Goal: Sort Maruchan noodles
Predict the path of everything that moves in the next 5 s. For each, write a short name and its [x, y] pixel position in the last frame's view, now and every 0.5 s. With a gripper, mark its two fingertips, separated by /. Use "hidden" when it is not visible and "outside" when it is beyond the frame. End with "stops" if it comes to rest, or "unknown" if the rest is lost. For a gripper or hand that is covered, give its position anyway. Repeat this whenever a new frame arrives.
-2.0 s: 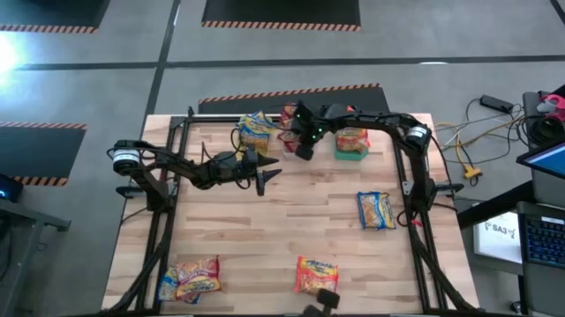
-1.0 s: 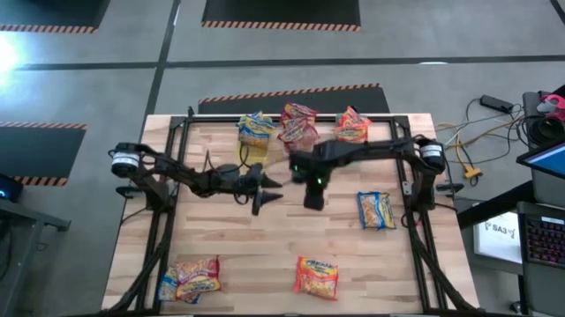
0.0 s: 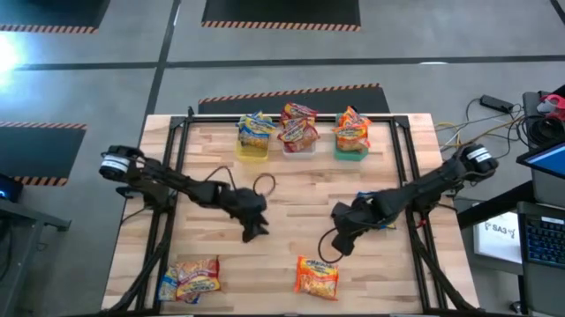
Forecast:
blue noodle packet: [376, 210] [376, 210] [376, 210] [376, 210] [374, 210] [355, 214] [341, 217] stops
robot's left gripper: [268, 225]/[269, 233] [267, 227]/[267, 236] [270, 227]/[270, 237] [276, 217]/[277, 227] [282, 215]/[282, 225] [283, 212]/[283, 223] [283, 209]/[284, 219] [292, 201]/[294, 210] [305, 188]/[308, 196] [315, 188]/[317, 197] [318, 192]/[320, 201]
robot's right gripper: [341, 235]/[341, 235] [345, 234]/[345, 234] [349, 242]/[352, 240] [373, 221]/[379, 218] [377, 219]/[383, 216] [357, 223]/[361, 219] [340, 228]/[341, 221] [345, 230]/[350, 227] [348, 233]/[354, 231] [353, 235]/[359, 234] [349, 231]/[355, 230]

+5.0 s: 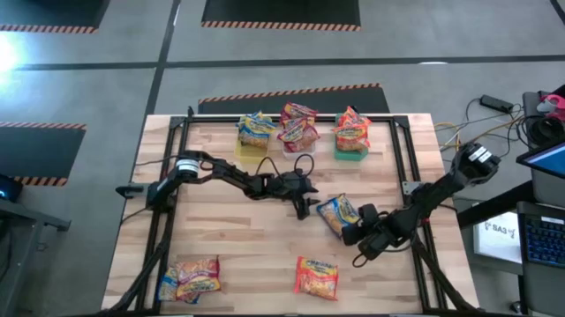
robot's left gripper: [318, 192]/[320, 201] [317, 193]/[319, 201] [322, 189]/[324, 198] [323, 193]/[325, 202] [324, 200]/[325, 209] [324, 208]/[325, 217] [320, 206]/[321, 215] [321, 213]/[322, 222] [320, 214]/[321, 223] [323, 216]/[324, 225] [329, 216]/[330, 224]
robot's right gripper: [349, 231]/[355, 230] [347, 236]/[351, 233] [335, 216]/[338, 211] [337, 211]/[340, 206] [329, 219]/[333, 215] [336, 219]/[341, 215] [345, 214]/[354, 212] [349, 216]/[358, 215] [347, 219]/[355, 218] [348, 220]/[356, 218] [342, 220]/[350, 218]

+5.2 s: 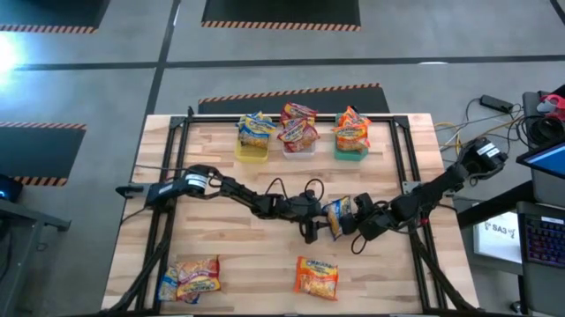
blue noodle packet: [340, 217] [341, 218] [339, 221] [332, 206] [323, 187] [323, 184] [322, 193] [319, 195] [316, 194] [312, 194] [309, 195]
dark red noodle packet: [198, 276] [198, 276] [198, 276] [198, 276] [199, 276] [202, 276] [214, 271] stops
robot's left gripper: [329, 216]/[330, 224] [329, 216]/[330, 224] [327, 220]/[328, 228] [316, 211]/[317, 220] [291, 199]/[293, 206] [296, 200]/[296, 209] [302, 190]/[302, 207] [309, 185]/[310, 202] [313, 182]/[313, 200] [311, 184]/[312, 201] [310, 188]/[311, 196]
robot's right gripper: [339, 221]/[346, 218] [340, 223]/[344, 221] [342, 225]/[343, 224] [343, 217]/[344, 216] [331, 189]/[331, 188] [330, 185]/[330, 184] [330, 194]/[330, 193] [327, 192]/[327, 191] [329, 192]/[328, 191] [316, 190]/[315, 189] [317, 192]/[317, 190]

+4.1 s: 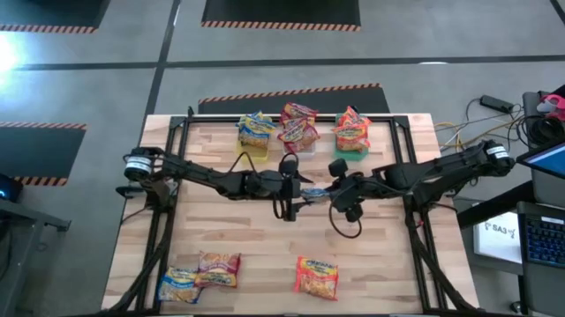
blue noodle packet: [315, 194] [312, 195] [308, 196] [305, 192] [301, 167] [294, 147] [279, 144] [263, 140] [259, 140] stops
robot's left gripper: [313, 183]/[313, 200] [310, 185]/[312, 201] [310, 189]/[310, 195] [309, 194]/[310, 196] [303, 185]/[304, 186] [281, 142]/[282, 144] [255, 136]/[256, 137] [252, 140]/[253, 142] [252, 140]/[253, 142] [249, 135]/[252, 141] [249, 126]/[255, 134]
robot's right gripper: [326, 192]/[325, 191] [314, 190]/[314, 188] [317, 195]/[317, 193] [321, 203]/[321, 200] [331, 189]/[330, 183] [341, 181]/[341, 175] [348, 187]/[348, 182] [348, 181]/[349, 176] [349, 176]/[349, 171] [347, 174]/[348, 169] [343, 173]/[343, 169]

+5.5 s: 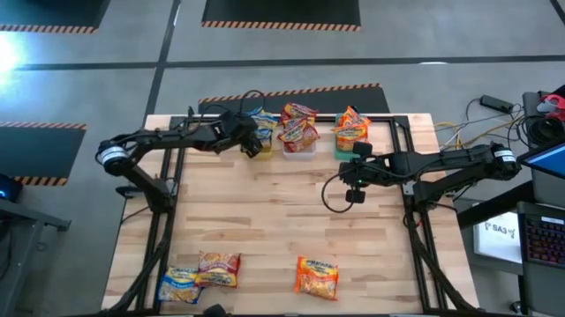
dark red noodle packet: [217, 269] [217, 269] [217, 269] [217, 269] [218, 269] [221, 269] [224, 269] [229, 271] [242, 261] [258, 243] [267, 231]
robot's left gripper: [248, 126]/[254, 134] [253, 147]/[258, 156] [252, 204]/[256, 213] [235, 249]/[240, 257] [204, 262]/[212, 266] [193, 262]/[208, 267] [205, 256]/[220, 265] [214, 259]/[228, 269] [228, 249]/[240, 259] [248, 221]/[260, 233] [265, 195]/[277, 208]

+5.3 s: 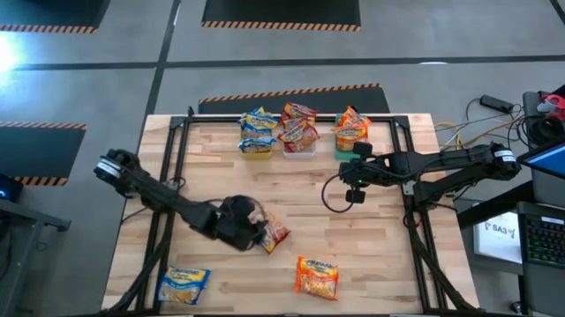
dark red noodle packet: [267, 230] [267, 230] [267, 230] [268, 227] [269, 218] [272, 206] [279, 187] [295, 146] [300, 138] [303, 138] [305, 138]
robot's left gripper: [256, 208]/[269, 219] [246, 235]/[260, 236] [251, 240]/[265, 237] [258, 230]/[270, 227] [260, 222]/[267, 223] [260, 214]/[264, 217] [272, 184]/[274, 189] [290, 137]/[292, 143] [293, 138]/[294, 143] [302, 140]/[303, 145] [299, 140]/[301, 145]

